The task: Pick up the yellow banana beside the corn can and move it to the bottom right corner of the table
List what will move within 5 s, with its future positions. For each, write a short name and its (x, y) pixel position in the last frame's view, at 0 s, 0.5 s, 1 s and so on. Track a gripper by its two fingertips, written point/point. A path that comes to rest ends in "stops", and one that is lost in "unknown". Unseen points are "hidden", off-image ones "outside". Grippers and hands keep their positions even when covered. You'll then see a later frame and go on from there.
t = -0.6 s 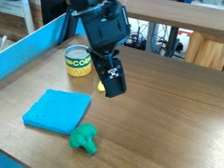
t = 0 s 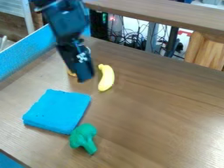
yellow banana: (107, 78) (107, 78) (107, 78) (107, 78) (104, 75) (102, 74) (101, 76) (114, 63) (150, 89) (176, 146) (182, 167)
black robot gripper: (74, 73)/(86, 80) (79, 72)/(93, 79) (84, 70)/(101, 77) (87, 74)/(106, 79) (88, 76)/(108, 80) (91, 79)/(109, 83) (95, 82)/(109, 86) (106, 69)/(121, 75) (139, 98)/(151, 106) (168, 153)/(178, 164) (170, 167)/(183, 167)

